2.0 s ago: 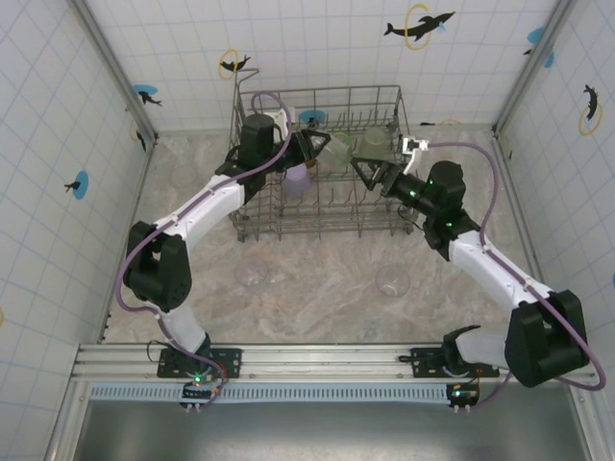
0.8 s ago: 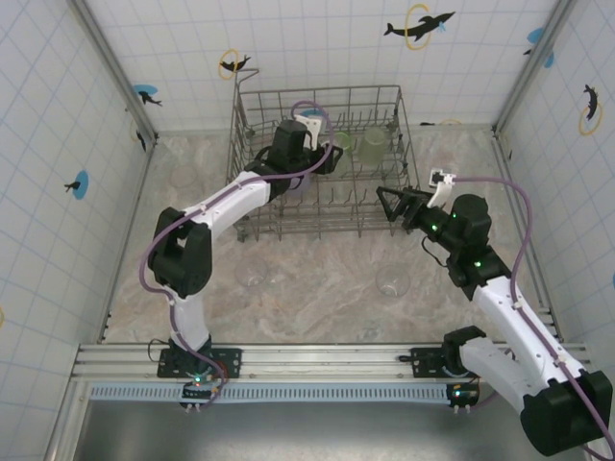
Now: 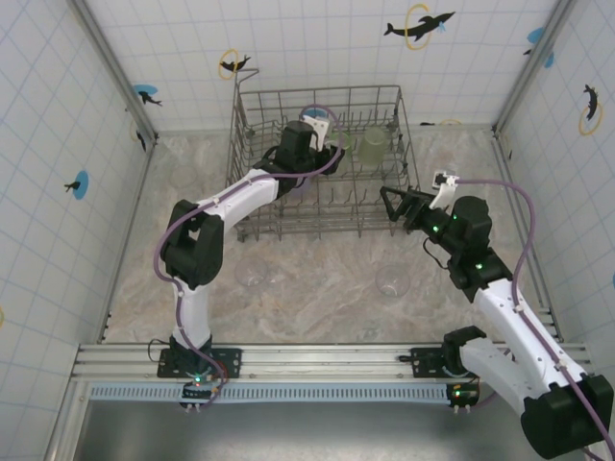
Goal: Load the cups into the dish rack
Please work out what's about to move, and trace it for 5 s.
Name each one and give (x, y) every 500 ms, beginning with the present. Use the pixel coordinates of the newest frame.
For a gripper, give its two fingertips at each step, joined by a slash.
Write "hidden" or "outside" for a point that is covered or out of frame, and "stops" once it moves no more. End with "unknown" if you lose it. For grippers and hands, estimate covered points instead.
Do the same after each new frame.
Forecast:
small frosted cup: (332, 156) (336, 162) stops
robot's left gripper: (326, 149)/(343, 153) (330, 152)/(347, 157) (329, 150)/(347, 155) (330, 157)/(348, 163) (323, 152)/(351, 160) (320, 133)/(351, 141) (305, 125)/(339, 130) (288, 163)/(321, 163) (303, 200)/(337, 203) (331, 233)/(363, 243) (341, 251)/(368, 261)
robot's right gripper: (383, 189)/(407, 192) (380, 192)/(403, 195) (379, 192)/(402, 196) (380, 192)/(403, 195) (381, 191)/(404, 195) (382, 191)/(405, 195) (384, 196)/(408, 201) (389, 202)/(416, 210) (395, 203)/(425, 211) (399, 203)/(429, 213) (403, 203)/(433, 213)

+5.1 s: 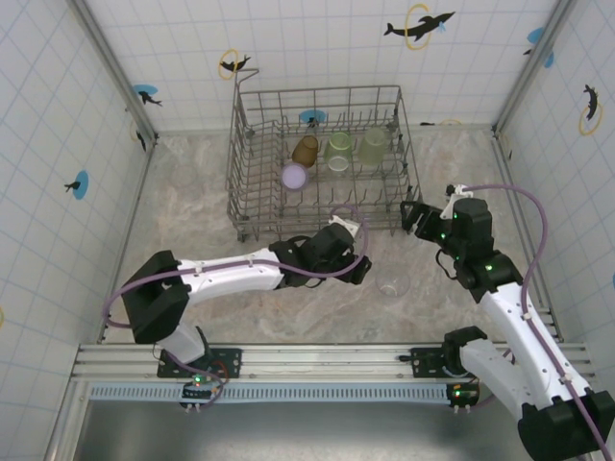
clear plastic cup: (392, 280) (392, 280) (392, 280) (394, 276) (397, 264) (391, 225) (371, 190) (351, 156) (342, 150) (333, 144) (330, 142)
robot's left gripper: (343, 255)/(369, 266) (361, 265)/(383, 274) (371, 270)/(381, 275) (380, 272)/(381, 273) (387, 258)/(388, 258) (379, 216)/(380, 216) (373, 188)/(374, 188) (332, 152)/(332, 152) (307, 145)/(308, 145) stops
robot's right gripper: (403, 204)/(433, 214) (406, 205)/(436, 216) (408, 206)/(438, 217) (412, 205)/(442, 216) (417, 206)/(446, 218) (417, 201)/(445, 213) (411, 189)/(438, 199) (402, 173)/(422, 182) (374, 164)/(388, 171) (357, 150)/(363, 158) (345, 137)/(346, 146)

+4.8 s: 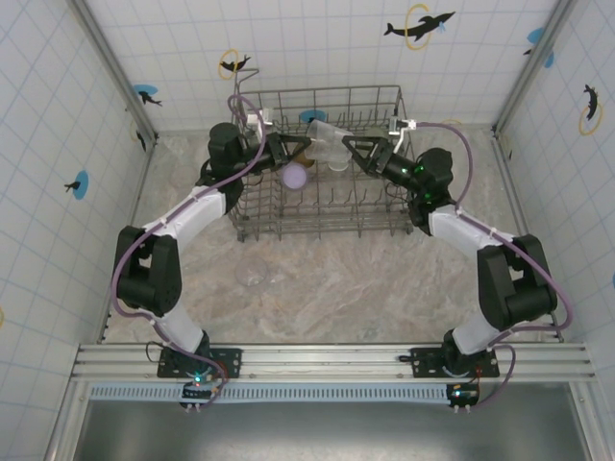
clear plastic cup: (330, 142) (329, 141) (328, 145) (326, 148) (319, 148) (304, 154) (285, 171) (274, 189) (267, 198) (260, 204) (252, 207)
robot's left gripper: (310, 142)/(310, 142) (310, 141)/(310, 140) (310, 145)/(310, 145) (309, 145)/(311, 142) (285, 137)/(294, 127) (218, 127)/(244, 115) (189, 162)/(218, 148) (179, 176)/(206, 159) (181, 180)/(208, 164) (184, 181)/(210, 165) (186, 182)/(212, 166)
robot's right gripper: (345, 138)/(347, 146) (345, 136)/(346, 146) (338, 134)/(337, 145) (336, 133)/(333, 142) (333, 133)/(337, 140) (302, 134)/(316, 136) (272, 167)/(290, 161) (266, 181)/(284, 171) (258, 190)/(274, 176) (254, 200)/(269, 185) (246, 201)/(260, 184)

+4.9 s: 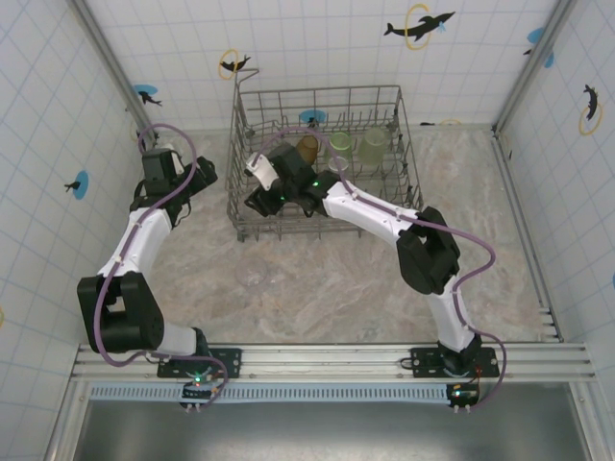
robot's left gripper: (186, 182)/(212, 165) (187, 182)/(213, 166) (188, 182)/(214, 166) (190, 183)/(216, 167) (191, 183)/(216, 167) (190, 183)/(216, 167) (190, 183)/(215, 167) (183, 184)/(210, 167) (175, 184)/(202, 166) (175, 176)/(201, 160) (185, 168)/(202, 158)
robot's right gripper: (247, 202)/(261, 185) (245, 204)/(259, 187) (245, 206)/(258, 188) (242, 208)/(258, 185) (242, 208)/(259, 185) (246, 197)/(268, 174) (266, 193)/(291, 172) (294, 200)/(322, 182) (320, 204)/(350, 188) (337, 205)/(368, 191) (345, 205)/(376, 194)

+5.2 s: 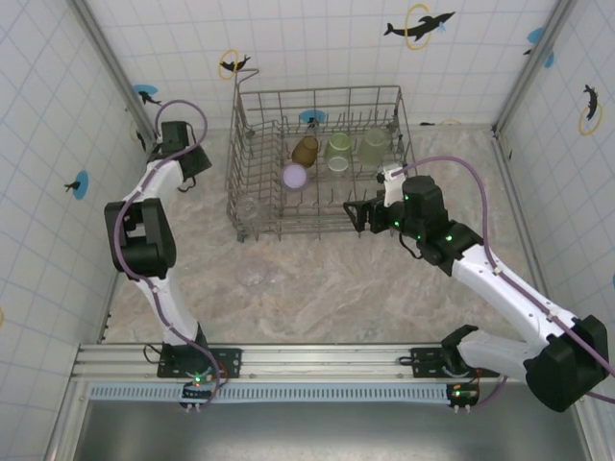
clear plastic cup: (184, 180) (184, 180) (186, 180) (190, 176) (196, 165) (201, 154) (211, 149) (225, 148) (239, 147) (254, 147) (268, 152)
robot's left gripper: (189, 168)/(204, 159) (198, 171)/(200, 170) (197, 173)/(197, 173) (193, 176)/(194, 175) (188, 157)/(188, 157) (195, 143)/(196, 143) (202, 136)/(202, 136) (216, 134)/(216, 134) (229, 142)/(229, 142) (244, 146)/(244, 146) (259, 150)/(259, 150)
robot's right gripper: (345, 205)/(376, 194) (347, 206)/(377, 197) (347, 206)/(377, 198) (345, 205)/(375, 198) (343, 207)/(372, 202) (341, 209)/(369, 204) (338, 211)/(365, 207) (331, 206)/(357, 203) (315, 191)/(338, 191) (305, 168)/(322, 174) (298, 150)/(311, 159)

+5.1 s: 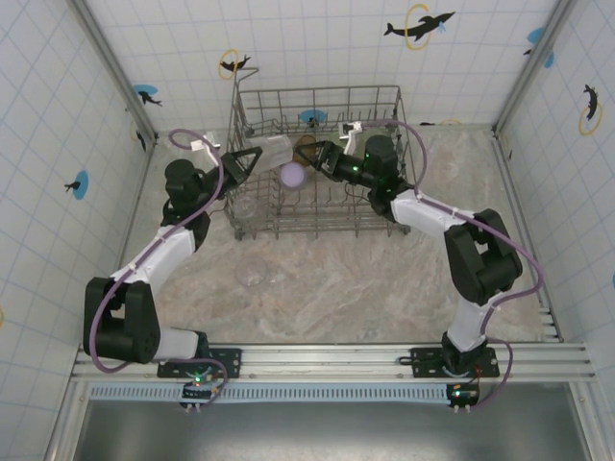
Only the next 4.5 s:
clear plastic cup: (271, 153) (277, 152) (281, 152) (280, 150) (279, 152) (276, 149) (273, 143) (271, 148) (274, 150) (263, 162)
robot's left gripper: (260, 150)/(261, 150) (266, 149)/(266, 149) (270, 149)/(270, 149) (271, 147)/(271, 147) (271, 151)/(275, 147) (260, 153)/(276, 146) (232, 142)/(256, 135) (199, 149)/(228, 135) (188, 155)/(219, 141) (184, 172)/(215, 158)
robot's right gripper: (298, 147)/(309, 157) (297, 139)/(304, 153) (292, 133)/(296, 150) (287, 134)/(288, 147) (285, 139)/(288, 151) (282, 142)/(289, 150) (276, 131)/(288, 134) (266, 147)/(281, 138) (267, 155)/(280, 141) (257, 167)/(268, 149)

